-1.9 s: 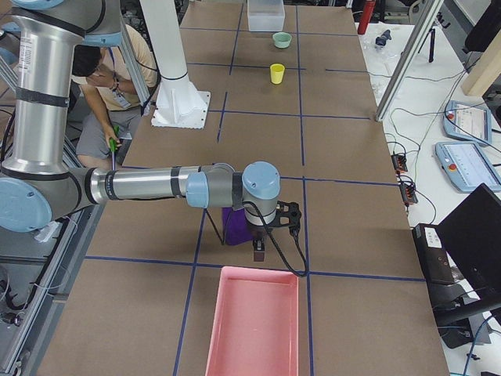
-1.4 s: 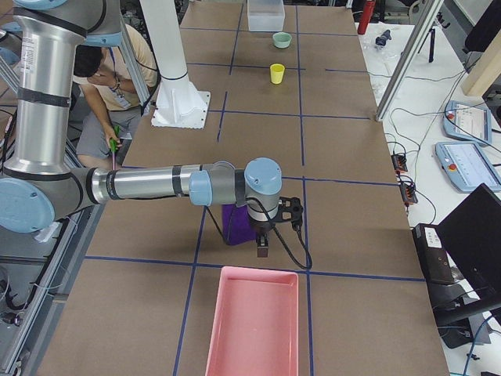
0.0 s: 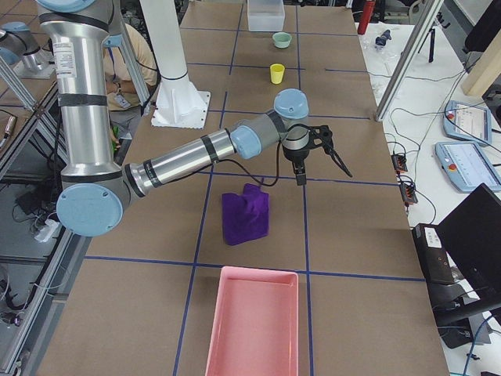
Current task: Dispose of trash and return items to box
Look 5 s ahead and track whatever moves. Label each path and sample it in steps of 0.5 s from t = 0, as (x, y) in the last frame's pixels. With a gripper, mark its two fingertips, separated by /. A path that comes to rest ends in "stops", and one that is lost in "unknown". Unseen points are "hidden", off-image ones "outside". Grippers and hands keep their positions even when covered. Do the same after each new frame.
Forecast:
yellow cup: (277, 74) (277, 74) (277, 74) (277, 74) (278, 71) (282, 57) (286, 42) (288, 29) (276, 21) (264, 12) (257, 8)
robot's left gripper: (310, 3)/(302, 9) (300, 22)/(294, 25) (287, 44)/(288, 47) (281, 56)/(283, 60) (277, 63)/(278, 67) (276, 69)/(276, 70) (282, 57)/(282, 57) (290, 20)/(290, 21) (279, 2)/(279, 2) (263, 2)/(263, 2) (258, 6)/(258, 6)

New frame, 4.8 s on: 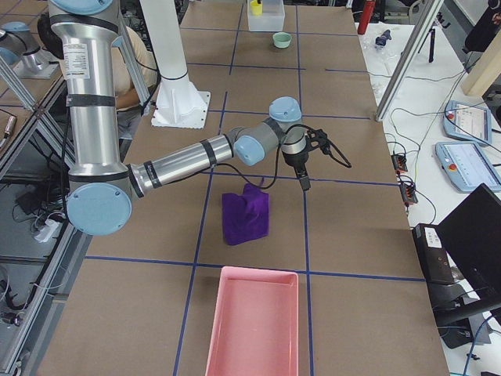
purple cloth: (245, 215) (245, 215) (245, 215) (245, 215) (245, 215) (245, 215) (245, 215) (246, 216) (254, 223) (259, 240) (258, 289)
robot's left gripper: (259, 5)/(259, 5) (257, 7)/(257, 7) (257, 8)/(256, 8) (259, 7)/(255, 9) (273, 1)/(266, 6) outside/(283, 1) outside stops
robot's right gripper: (299, 170)/(306, 189) (299, 171)/(306, 189) (298, 171)/(306, 190) (298, 171)/(306, 189) (297, 166)/(304, 185) (271, 171)/(277, 190) (250, 183)/(255, 198) (246, 196)/(251, 208) (252, 201)/(253, 202) (275, 219)/(275, 219) (286, 260)/(287, 260)

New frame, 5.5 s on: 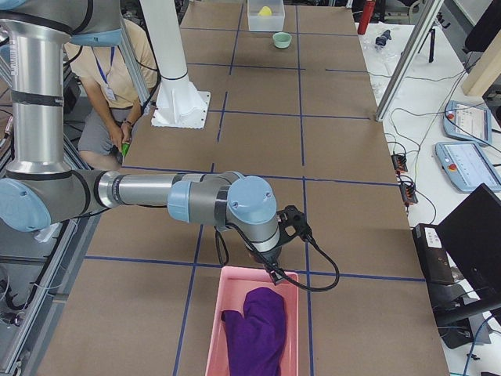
light green bowl: (282, 40) (282, 40) (282, 40) (282, 40) (282, 40) (279, 41) (276, 43) (270, 27) (266, 11) (269, 9) (273, 8)
robot's left gripper: outside outside/(294, 1) (291, 12)/(287, 18) (283, 23)/(281, 28) (281, 30)/(280, 34) (280, 37)/(279, 40) (277, 40)/(277, 40) (273, 22)/(273, 22) (269, 7)/(269, 7) (275, 0)/(275, 0) outside
robot's right gripper: (266, 259)/(277, 277) (280, 194)/(288, 218) (282, 183)/(289, 205) stops

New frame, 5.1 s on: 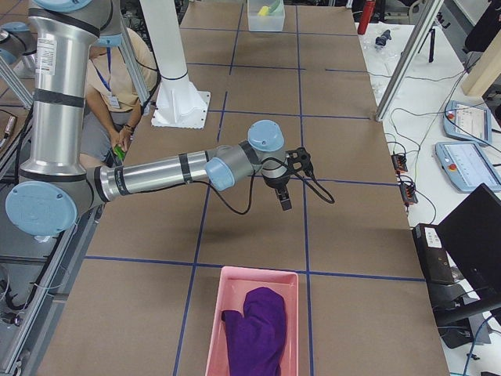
robot's right gripper: (279, 184)/(287, 207) (278, 185)/(286, 207) (280, 184)/(289, 206) (272, 197)/(277, 221) (265, 208)/(266, 233) (264, 211)/(264, 237) (263, 215)/(263, 241) stops

